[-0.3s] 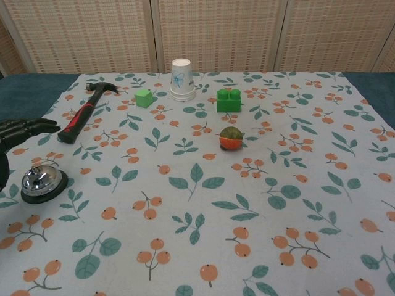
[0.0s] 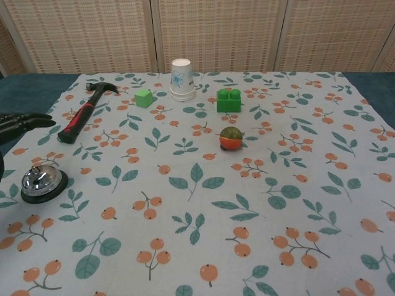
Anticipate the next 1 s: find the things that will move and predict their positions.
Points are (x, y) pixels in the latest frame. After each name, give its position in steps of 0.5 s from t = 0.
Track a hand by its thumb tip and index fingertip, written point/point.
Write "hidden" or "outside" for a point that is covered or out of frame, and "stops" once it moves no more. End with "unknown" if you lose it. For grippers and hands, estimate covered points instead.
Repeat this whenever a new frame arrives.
black and silver robot hand: (0, 152)/(55, 123) (22, 173)/(68, 149) (29, 182)/(72, 158)

